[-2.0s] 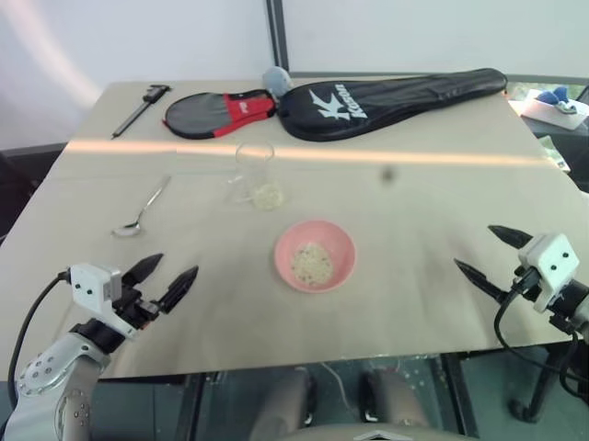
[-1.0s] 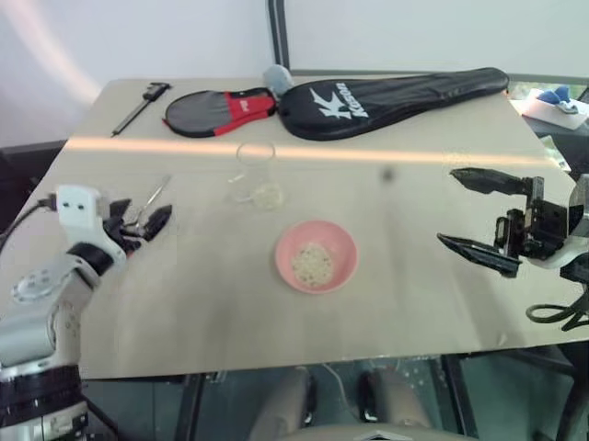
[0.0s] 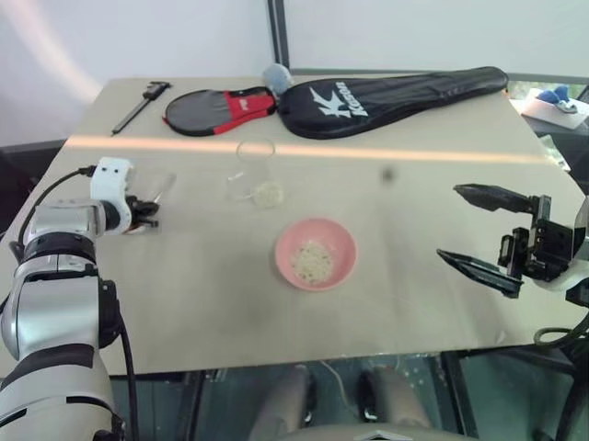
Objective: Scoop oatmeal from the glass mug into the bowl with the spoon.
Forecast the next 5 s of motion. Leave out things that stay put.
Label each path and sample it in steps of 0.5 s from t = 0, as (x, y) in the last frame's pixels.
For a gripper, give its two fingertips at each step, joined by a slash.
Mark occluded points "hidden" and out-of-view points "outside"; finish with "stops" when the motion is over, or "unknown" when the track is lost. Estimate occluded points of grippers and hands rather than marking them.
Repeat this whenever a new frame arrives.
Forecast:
metal spoon: (145, 209) (187, 133) (229, 57) (268, 51) (290, 52) (311, 54) (398, 78) (420, 95) (421, 97) (418, 101) (381, 97)
glass mug: (259, 175) (255, 173) (251, 172) (247, 172) (243, 173) (240, 173) (245, 173) (251, 172) (253, 171) (254, 171) (258, 161)
left gripper: (155, 205)/(159, 208) (194, 125)/(200, 130) (234, 45)/(241, 53) (246, 38)/(260, 54) (227, 36)/(254, 67) (207, 34)/(248, 81) (144, 176)/(181, 185) (196, 193)/(233, 197) (204, 186)/(243, 186) (210, 178)/(234, 177) (225, 160)/(231, 160)
right gripper: (436, 250)/(453, 187) (381, 160)/(408, 124) (327, 70)/(362, 60) (312, 30)/(346, 30) (327, 20)/(348, 20) (341, 9)/(350, 10) (429, 44)/(435, 44) (450, 64)/(456, 64) (451, 67)/(457, 67) (446, 72)/(452, 72) (404, 66)/(410, 66)

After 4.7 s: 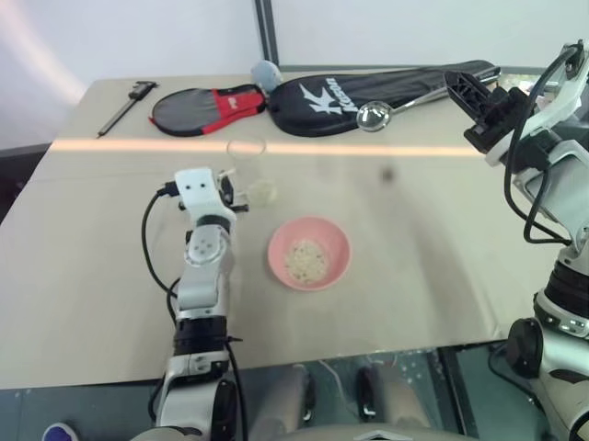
metal spoon: (417, 102) (357, 94) (296, 86) (300, 84) (294, 120) (293, 142) (305, 133) (314, 129) (308, 136) stops
glass mug: (251, 171) (263, 154) (274, 137) (265, 131) (270, 141) (275, 151) (276, 156) (279, 157) (281, 157) (280, 160) (279, 164)
left gripper: (221, 176)/(226, 175) (228, 148)/(234, 149) (236, 120)/(241, 123) (224, 110)/(230, 113) (233, 114)/(240, 117) (239, 119)/(246, 122) (240, 122)/(247, 125) (247, 121)/(253, 125) (251, 121)/(257, 125) (249, 126)/(255, 130) (247, 131)/(252, 134)
right gripper: (445, 74)/(451, 74) (377, 61)/(383, 60) (309, 49)/(316, 47) (314, 44)/(320, 41) (294, 100)/(299, 96) (288, 128)/(293, 125) (317, 107)/(322, 104) (328, 101)/(334, 97) (309, 114)/(315, 110) (313, 115)/(318, 112) (318, 117)/(322, 113)

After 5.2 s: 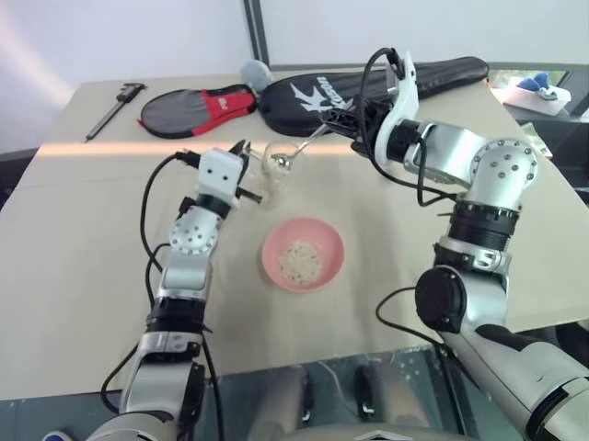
metal spoon: (310, 141) (314, 148) (319, 152) (329, 155) (339, 157) (336, 173) (334, 188) (342, 226) (343, 215) (332, 155) (306, 154)
glass mug: (274, 172) (272, 185) (272, 188) (272, 191) (271, 195) (271, 196) (270, 198) (269, 198) (267, 198) (265, 196) (266, 184)
left gripper: (245, 140)/(250, 142) (244, 153)/(250, 156) (245, 154)/(251, 158) (246, 157)/(251, 160) (248, 160)/(252, 164) (246, 162)/(251, 165) (245, 163)/(250, 167) (243, 163)/(249, 166) (242, 163)/(248, 166) (241, 161)/(247, 165) (238, 150)/(244, 154)
right gripper: (319, 116)/(324, 112) (322, 122)/(327, 118) (330, 127)/(335, 123) (343, 129)/(348, 124) (357, 130)/(362, 125) (355, 145)/(359, 141) (352, 161)/(357, 158) (350, 200)/(355, 195) (336, 203)/(339, 196) (339, 129)/(344, 125) (314, 127)/(320, 124)

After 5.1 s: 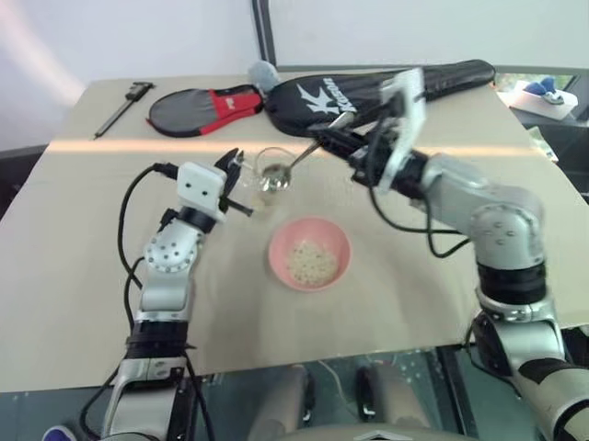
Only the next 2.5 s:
metal spoon: (300, 157) (255, 177) (210, 184) (194, 187) (202, 187) (205, 187)
glass mug: (266, 181) (238, 183) (198, 186) (183, 188) (191, 188) (194, 188)
left gripper: (237, 148)/(244, 152) (206, 162)/(213, 164) (163, 178)/(170, 179) (146, 198)/(162, 198) (154, 227)/(188, 227) (179, 242)/(220, 248)
right gripper: (307, 131)/(313, 129) (322, 182)/(333, 162) (362, 227)/(379, 186) (385, 249)/(406, 201) (404, 255)/(428, 214) (424, 263)/(448, 225)

